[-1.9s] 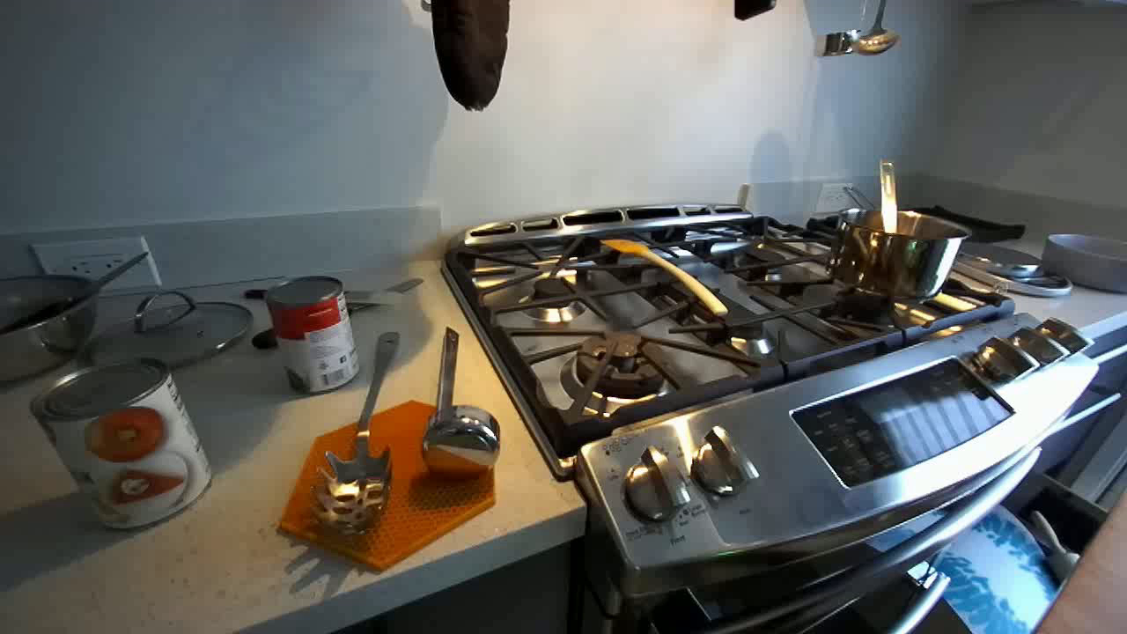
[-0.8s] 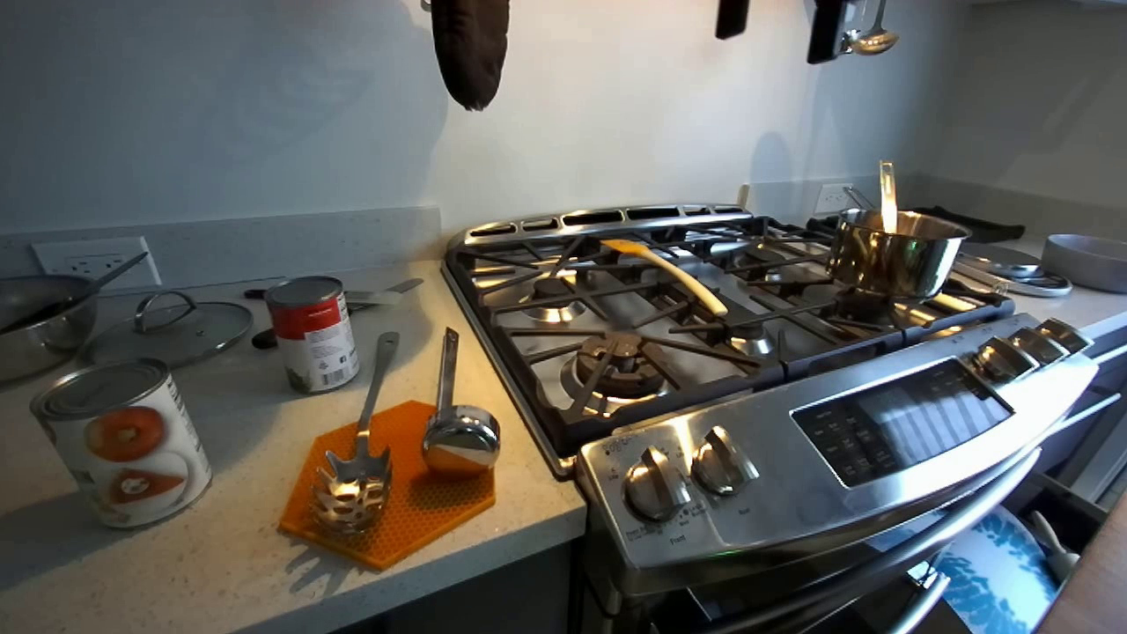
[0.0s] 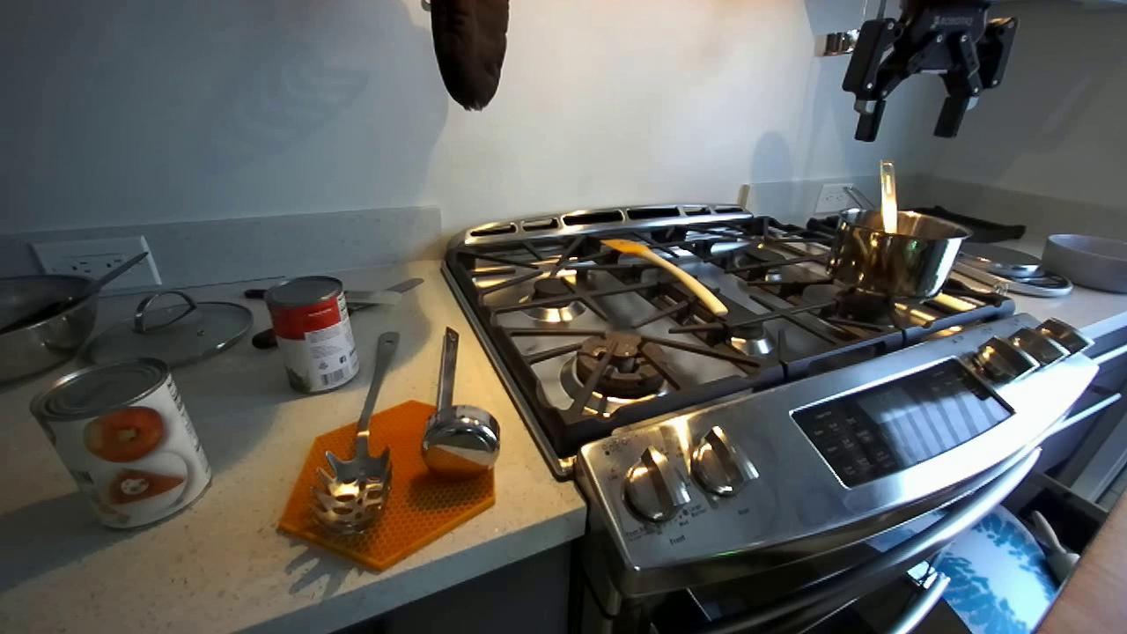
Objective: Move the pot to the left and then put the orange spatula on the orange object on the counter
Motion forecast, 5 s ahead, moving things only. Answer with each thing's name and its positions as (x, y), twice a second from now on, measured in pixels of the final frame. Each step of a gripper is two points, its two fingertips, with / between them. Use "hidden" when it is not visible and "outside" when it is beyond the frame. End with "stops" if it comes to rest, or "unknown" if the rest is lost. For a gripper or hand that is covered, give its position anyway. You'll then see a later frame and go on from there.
steel pot: (894, 252) (894, 252) (894, 252) (894, 252) (894, 252) (895, 251) (897, 251) (898, 250) (882, 216) (820, 165) (746, 152)
metal spoon: (889, 220) (889, 220) (889, 220) (889, 220) (889, 220) (889, 220) (888, 219) (888, 218) (856, 180) (784, 122) (692, 101)
gripper: (940, 138)/(868, 143) (932, 136)/(861, 141) (907, 161)/(843, 165) (880, 194)/(825, 199) (870, 217)/(819, 221) (856, 237)/(823, 239) (843, 246)/(839, 246) (848, 247)/(845, 248) (832, 216)/(830, 217) (778, 162)/(775, 163) (698, 157)/(696, 158)

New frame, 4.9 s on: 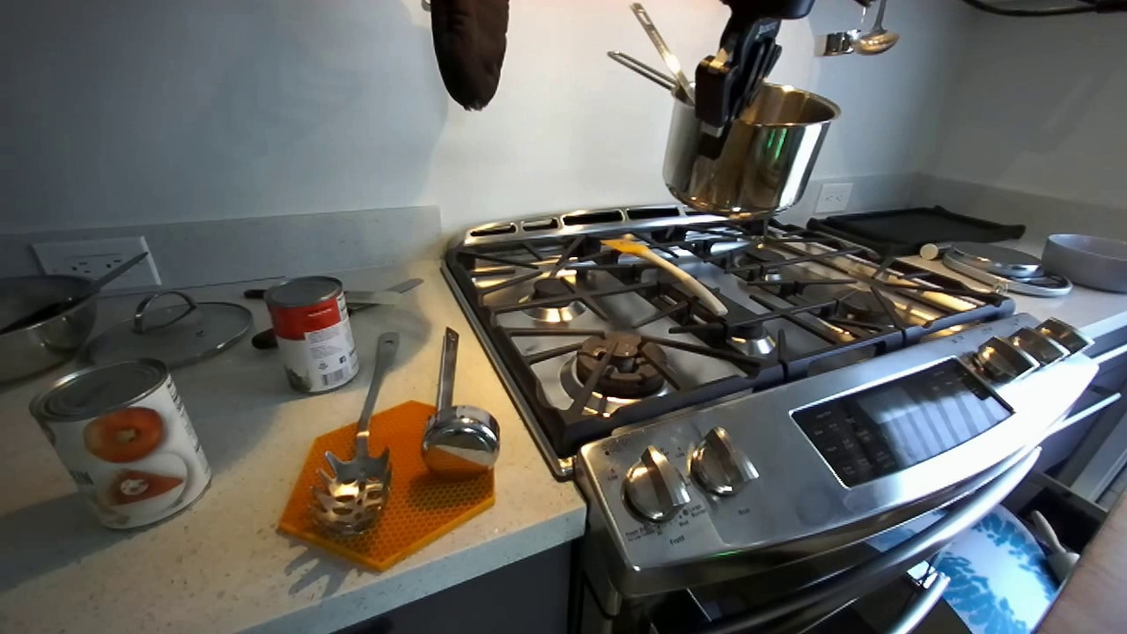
steel pot: (748, 150) (730, 165) (692, 211) (646, 256) (623, 282) (625, 293) stops
metal spoon: (696, 99) (668, 113) (622, 162) (578, 216) (560, 248) (567, 257) stops
gripper: (708, 155)/(705, 157) (690, 158)/(688, 160) (656, 230)/(655, 232) (613, 278)/(612, 281) (600, 303)/(599, 306) (597, 298)/(593, 309) (604, 256)/(586, 284) (648, 210)/(609, 215) (730, 201)/(683, 197) (729, 189)/(679, 186) (741, 196)/(691, 197)

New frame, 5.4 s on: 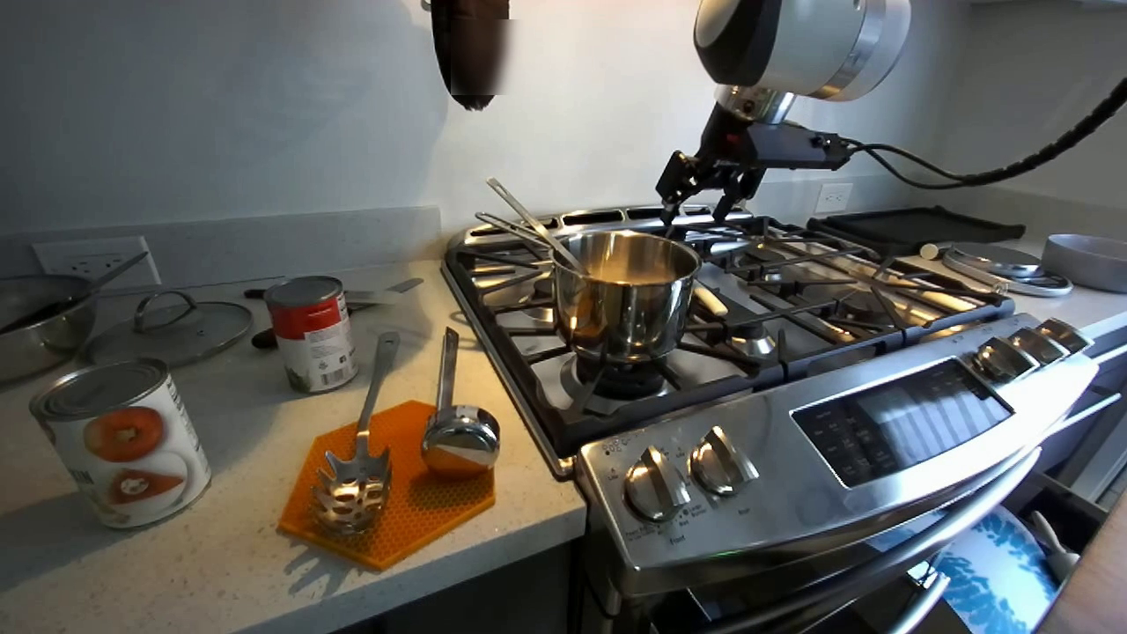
orange spatula: (669, 271) (669, 271) (669, 271) (670, 270) (678, 255) (698, 202) (703, 148) (625, 45) (611, 67) (576, 135) (520, 222)
gripper: (712, 222)/(665, 225) (692, 244)/(646, 248) (685, 262)/(655, 264) (680, 273)/(659, 274) (682, 263)/(673, 264) (700, 210)/(690, 209) (702, 158)/(692, 155) (615, 54)/(603, 45) (625, 65)/(613, 57) (596, 160)/(583, 151) (520, 242)/(502, 237)

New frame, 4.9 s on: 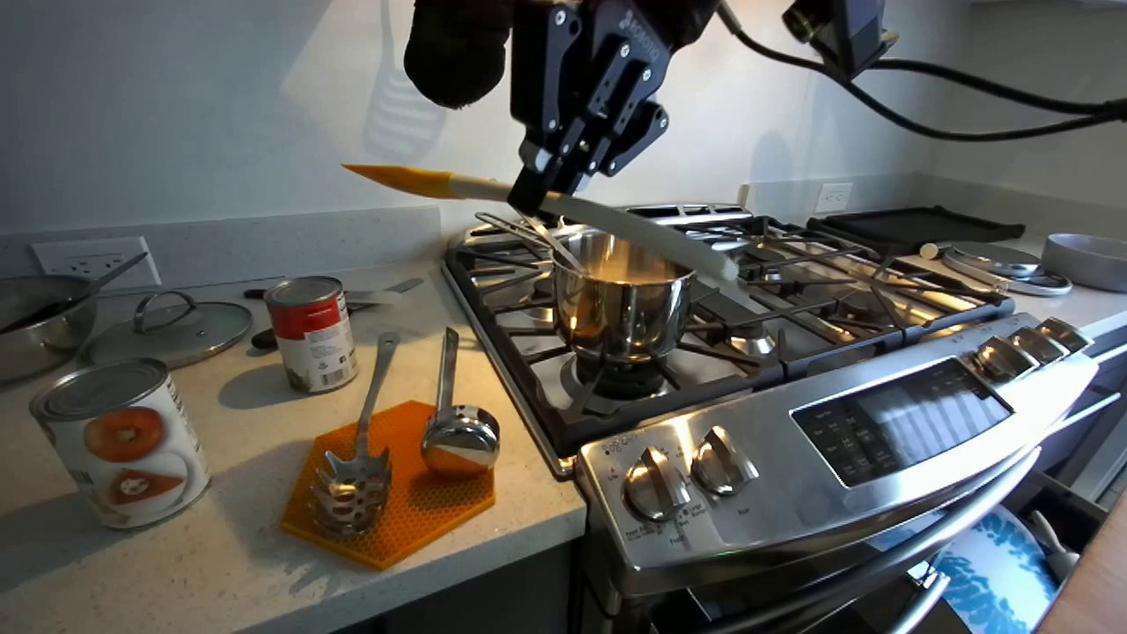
orange spatula: (537, 204) (476, 269) (462, 304) (452, 308) (424, 343) (401, 381) (391, 408) (387, 411) (383, 413) (399, 416) (392, 414)
gripper: (538, 223)/(522, 217) (478, 274)/(459, 270) (470, 305)/(451, 303) (461, 307)/(442, 305) (428, 341)/(409, 339) (412, 376)/(394, 376) (413, 398)/(396, 400) (408, 394)/(391, 397) (415, 395)/(378, 400) (438, 355)/(350, 364) (495, 310)/(401, 324)

